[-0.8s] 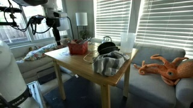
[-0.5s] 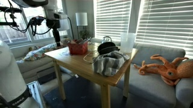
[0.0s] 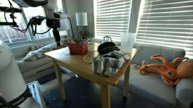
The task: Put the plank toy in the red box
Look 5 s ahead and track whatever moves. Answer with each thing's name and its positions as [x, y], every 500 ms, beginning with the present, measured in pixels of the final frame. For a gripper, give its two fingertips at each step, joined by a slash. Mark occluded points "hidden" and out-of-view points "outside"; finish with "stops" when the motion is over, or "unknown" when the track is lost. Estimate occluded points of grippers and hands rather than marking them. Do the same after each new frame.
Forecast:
small wooden plank toy: [59, 47] [63, 43] [68, 42] [72, 41] hidden hidden hidden hidden hidden [74, 37] [74, 38]
gripper: [59, 46]/[58, 42] [63, 41]/[63, 37] [70, 40]/[71, 38] [72, 41]/[74, 39] [75, 43]/[77, 41] [76, 45]/[77, 43] [77, 47]/[78, 45] [78, 46]/[79, 46] [77, 44]/[78, 44] [74, 36]/[75, 36] [74, 32]/[75, 32]

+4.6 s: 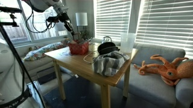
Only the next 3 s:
small wooden plank toy: [74, 37] [74, 38] [75, 40] stops
gripper: [74, 35]/[74, 34] [75, 32]/[76, 32] [75, 35]/[77, 35] [77, 37]/[79, 37] [74, 35]/[78, 33] [66, 33]/[70, 32] [65, 33]/[68, 32]

